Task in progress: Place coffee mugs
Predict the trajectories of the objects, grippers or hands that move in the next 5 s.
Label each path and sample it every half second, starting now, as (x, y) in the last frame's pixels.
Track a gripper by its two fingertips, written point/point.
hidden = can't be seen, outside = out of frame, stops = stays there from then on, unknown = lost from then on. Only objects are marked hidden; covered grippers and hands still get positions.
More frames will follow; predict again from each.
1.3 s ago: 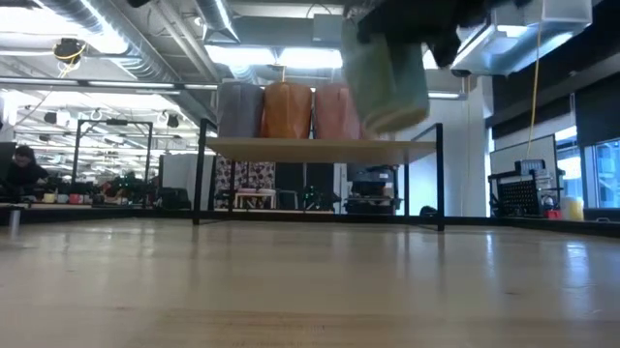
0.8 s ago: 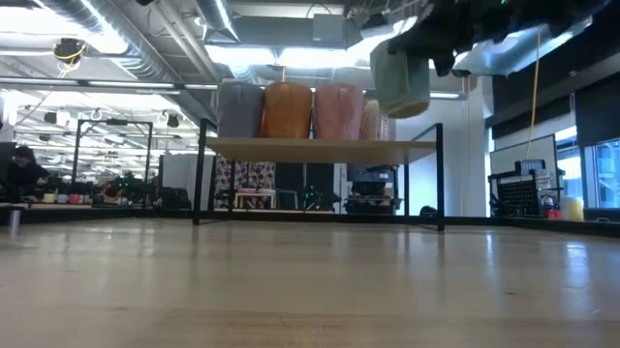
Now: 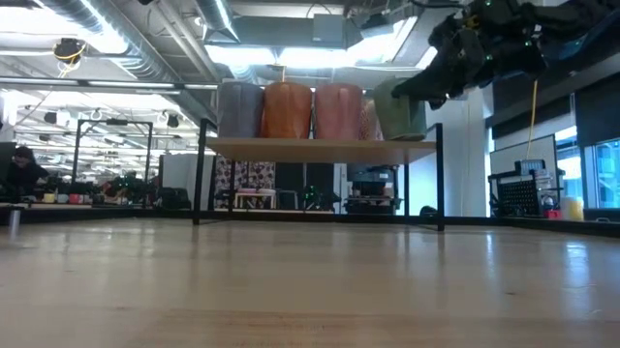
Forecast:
robot's left gripper: outside outside outside outside outside (180, 21)/(180, 21) (168, 52)/(168, 51) (155, 74)/(154, 74) stops
robot's right gripper: (394, 91)/(394, 91) (386, 95)/(386, 96) (391, 104)/(390, 110) (417, 95)/(416, 103) (429, 19)/(428, 25) (457, 31)/(457, 32) (471, 42)/(471, 44) (481, 63)/(480, 64) (494, 74)/(493, 76) (499, 81)/(498, 82) (499, 81)/(498, 83)

